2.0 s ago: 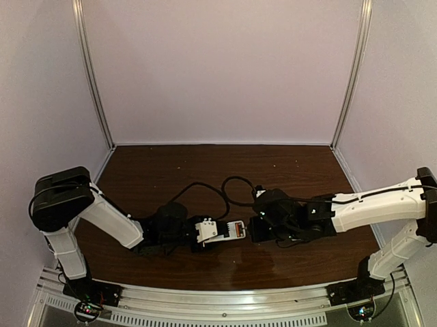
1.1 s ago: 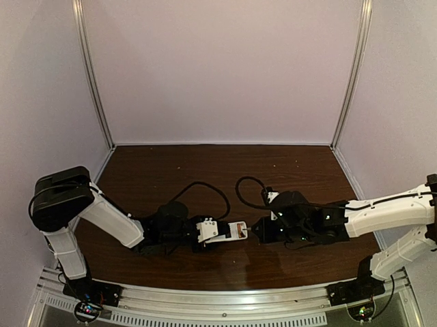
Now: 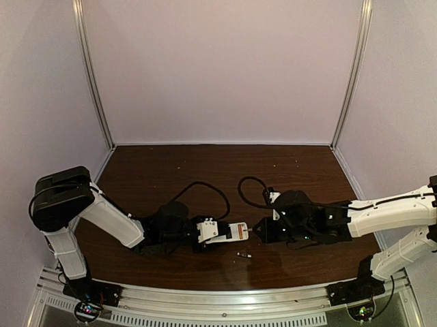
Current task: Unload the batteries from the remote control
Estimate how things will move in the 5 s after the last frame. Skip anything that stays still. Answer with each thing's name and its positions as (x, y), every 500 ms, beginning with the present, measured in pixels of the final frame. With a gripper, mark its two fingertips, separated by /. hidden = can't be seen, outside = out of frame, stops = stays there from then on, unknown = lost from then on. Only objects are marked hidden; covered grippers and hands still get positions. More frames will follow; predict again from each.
white remote control: (225, 233) (227, 231) (230, 229) (228, 230) (225, 237) (224, 238) (223, 238) (222, 240) (221, 242) stops
clear-handled screwdriver: (262, 230) (269, 224) (274, 219) (269, 225) (262, 231) (259, 231) (258, 230) (258, 233) (257, 235) stops
orange battery: (240, 232) (242, 229) (244, 226) (243, 227) (239, 234) (238, 236) (238, 236) (236, 238) (235, 240) stops
robot's left gripper: (225, 226)/(227, 242) (226, 225)/(228, 241) (228, 221)/(231, 237) (225, 223)/(229, 239) (222, 229)/(225, 246) (222, 231)/(224, 248) (222, 231)/(224, 248) (220, 232)/(222, 249) (219, 235)/(221, 251) stops
robot's right gripper: (255, 229)/(257, 229) (263, 225)/(265, 225) (270, 217)/(273, 217) (260, 231)/(263, 231) (254, 233)/(257, 233) (252, 232)/(255, 232) (251, 232)/(254, 231) (250, 234)/(253, 234) (250, 237)/(252, 236) (250, 238)/(252, 236) (247, 236)/(250, 236)

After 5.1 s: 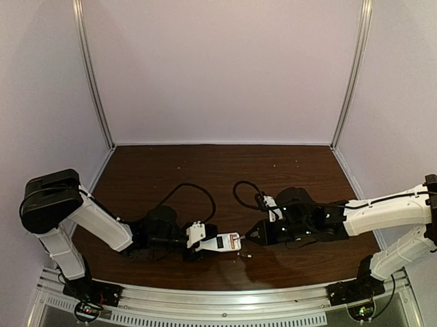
clear-handled screwdriver: (253, 235) (254, 238) (255, 241) (254, 240) (253, 242) (254, 245) (255, 245) (255, 244) (255, 243) (256, 242) (253, 241)
orange battery: (232, 242) (233, 245) (233, 247) (233, 246) (232, 247) (233, 252) (233, 250) (233, 247) (234, 244) (235, 241) (235, 237)
robot's right gripper: (247, 235)/(250, 235) (248, 239)/(250, 238) (249, 246)/(251, 244) (249, 240)/(251, 239) (246, 242)/(248, 241) (247, 245)/(249, 243) (246, 243)/(248, 241) (245, 242)/(247, 241) (245, 246)/(248, 245) (248, 245)/(250, 244) (245, 242)/(248, 241)

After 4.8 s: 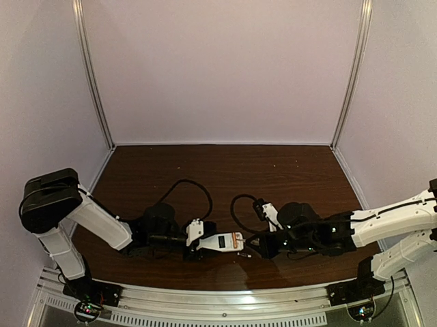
white remote control: (220, 243) (219, 235) (219, 232) (219, 230) (220, 227) (217, 215) (195, 206) (169, 218) (157, 227) stops
clear-handled screwdriver: (255, 242) (249, 240) (252, 234) (254, 228) (259, 220) (271, 205) (278, 203) (280, 210) (280, 214) (286, 214) (289, 218)
orange battery: (235, 240) (236, 232) (250, 234) (265, 238) (278, 240) (283, 239) stops
robot's left gripper: (218, 234)/(220, 250) (215, 227)/(219, 243) (215, 225)/(219, 241) (215, 223)/(220, 239) (216, 220)/(221, 236) (214, 211)/(221, 225) (190, 200)/(203, 209) (156, 217)/(170, 222) (149, 225)/(163, 227) (150, 226)/(164, 228) (143, 220)/(168, 224)
robot's right gripper: (247, 244)/(249, 243) (245, 241)/(248, 240) (244, 239)/(247, 238) (247, 236)/(249, 235) (254, 220)/(257, 219) (268, 204)/(271, 203) (276, 202)/(279, 201) (277, 210)/(279, 209) (277, 213)/(279, 213) (284, 216)/(287, 215) (288, 218)/(290, 217)

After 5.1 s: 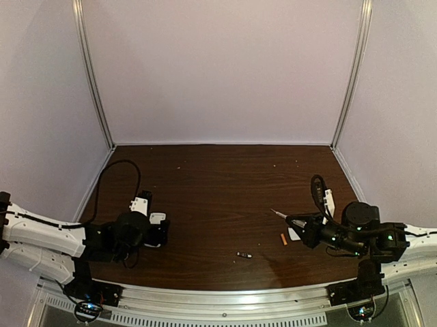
clear-handled screwdriver: (289, 219) (278, 234) (267, 252) (264, 255) (264, 256) (264, 258) (263, 259) (250, 254) (229, 243) (208, 232) (195, 228)
robot's left gripper: (144, 216)/(169, 222) (188, 217)/(206, 239) (236, 241)/(241, 265) (250, 251)/(252, 264) (257, 255)/(257, 261) (257, 258)/(257, 260) (256, 259)/(256, 261) (239, 254)/(239, 256) (211, 236)/(212, 238) (194, 231)/(196, 232) (191, 233)/(192, 234)
robot's right gripper: (287, 219)/(289, 219) (277, 235)/(278, 234) (264, 254)/(265, 253) (260, 258)/(261, 257) (260, 259)/(260, 258) (260, 261)/(261, 259) (261, 260)/(267, 248) (278, 240)/(288, 232) (286, 236)/(297, 231) stops

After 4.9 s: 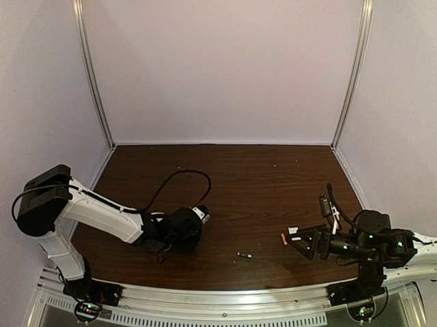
robot's left gripper: (191, 233)/(192, 234) (188, 230)/(193, 234) (181, 222)/(193, 231) (143, 182)/(169, 192) (104, 168)/(131, 170) (95, 175)/(120, 177) stops
robot's right gripper: (287, 238)/(297, 233) (287, 237)/(297, 233) (287, 238)/(297, 233) (286, 238)/(297, 233) (277, 244)/(294, 237) (282, 235)/(298, 226) (291, 226)/(309, 219) (304, 206)/(326, 208) (329, 172)/(358, 180) (339, 156)/(369, 162) (330, 170)/(357, 170)

